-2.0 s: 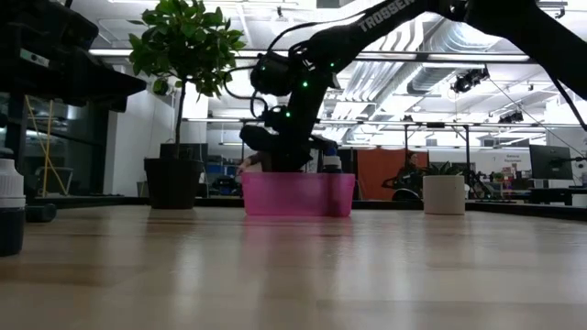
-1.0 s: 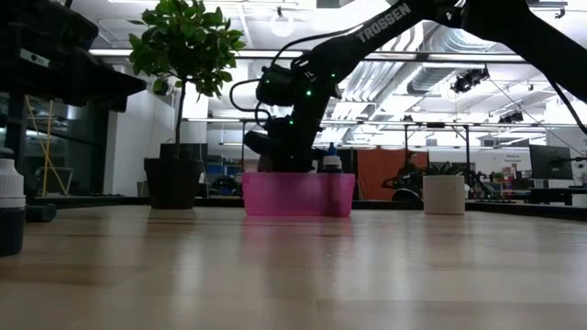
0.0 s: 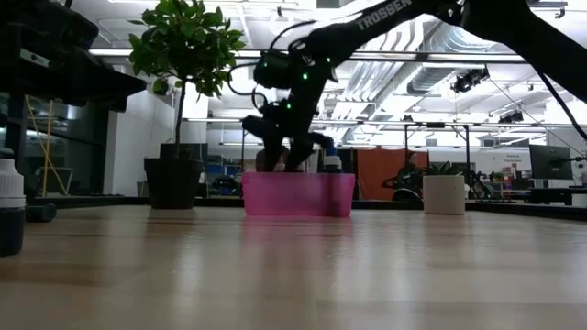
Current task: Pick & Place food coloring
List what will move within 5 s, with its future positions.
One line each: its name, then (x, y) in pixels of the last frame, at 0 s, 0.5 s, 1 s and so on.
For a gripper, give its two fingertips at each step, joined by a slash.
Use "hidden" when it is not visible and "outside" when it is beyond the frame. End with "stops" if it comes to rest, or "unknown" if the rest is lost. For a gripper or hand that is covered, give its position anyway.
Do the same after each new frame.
dark food coloring bottle with white collar: (5, 200) (5, 200) (5, 200) (5, 200) (5, 200) (5, 200) (5, 200) (5, 200) (5, 200) (5, 200) (17, 174)
robot's right gripper: (267, 175)/(283, 177) (255, 111)/(270, 114) (215, 50)/(229, 65) outside/(206, 12) (88, 23)/(129, 73) outside/(45, 160) outside/(38, 178) outside/(45, 184) outside/(23, 197) outside/(19, 195) outside/(4, 192)

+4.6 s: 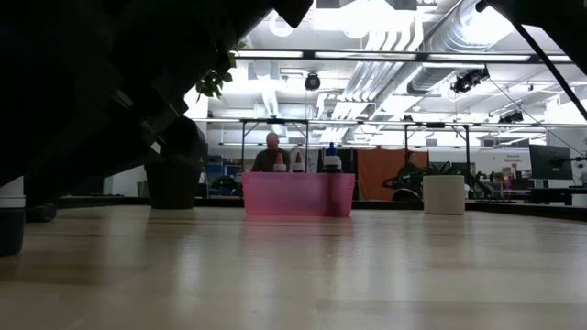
dark food coloring bottle with white collar: (5, 200) (20, 168) (36, 136) (110, 117) (197, 117) (268, 124) (273, 146) (268, 166) hidden hidden hidden
robot's right gripper: outside/(16, 194) outside/(1, 191) outside/(7, 142) (90, 92)/(102, 97) (216, 97)/(224, 99) (265, 118)/(270, 117) (273, 140)/(278, 140) (267, 163)/(272, 163) (269, 178)/(274, 178) (268, 181)/(277, 181) (266, 182)/(276, 182)

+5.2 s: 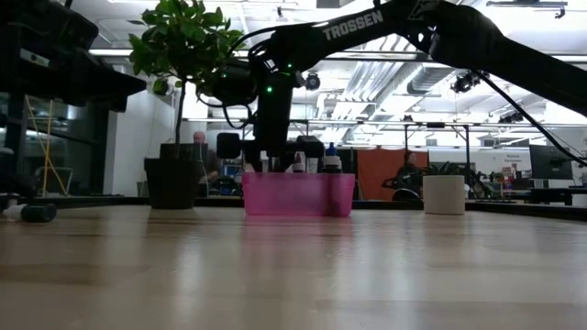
robot's right gripper: (263, 185)/(273, 185) (263, 149)/(272, 150) (284, 74)/(293, 75) (332, 10)/(340, 13) (350, 19)/(355, 28) (392, 17)/(390, 31) (437, 23)/(431, 37) (454, 29)/(447, 43) (453, 69)/(449, 79) (469, 70)/(461, 77) (476, 74)/(467, 82)

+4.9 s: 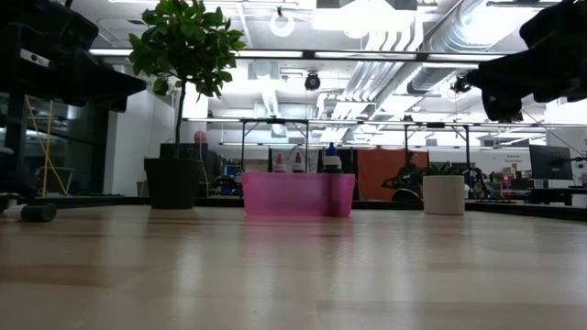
robot's left gripper: (142, 89)/(142, 89) (142, 89)/(142, 89) (142, 89)/(142, 89) (142, 89)/(142, 89) (140, 89)/(140, 89) (140, 89)/(140, 89) (140, 89)/(140, 89) (142, 88)/(142, 88) (137, 87)/(137, 87) (134, 80)/(134, 80) (128, 78)/(128, 78)

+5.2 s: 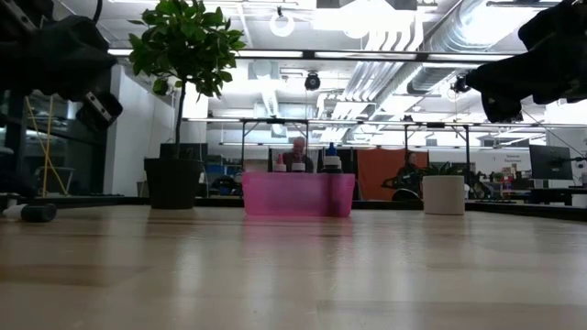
robot's left gripper: (116, 69)/(116, 69) (125, 60)/(125, 60) (126, 68)/(126, 68) (133, 67)/(133, 67) (133, 29)/(133, 29) outside outside outside (102, 17)/(96, 4) (86, 68)/(80, 59) (39, 137)/(19, 132)

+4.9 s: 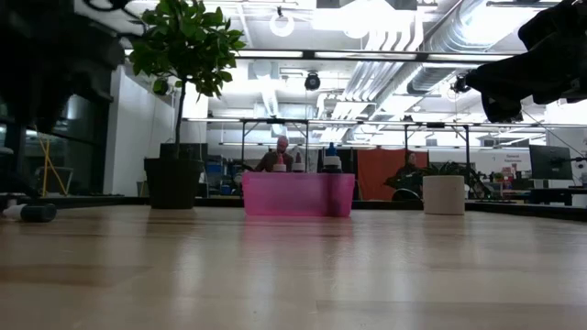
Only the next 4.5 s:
dark green food coloring bottle: (28, 213) (28, 213) (28, 213) (28, 213) (28, 213) (31, 213) (45, 205) (111, 137) (188, 53) (315, 46)
robot's left gripper: (44, 123)/(26, 118) (47, 155)/(28, 152) (72, 155)/(58, 152) (28, 194)/(8, 193) (36, 200)/(16, 201) (31, 209)/(12, 210) (29, 205)/(26, 205) (102, 117)/(101, 115) (235, 22)/(235, 18) (319, 53)/(319, 50)

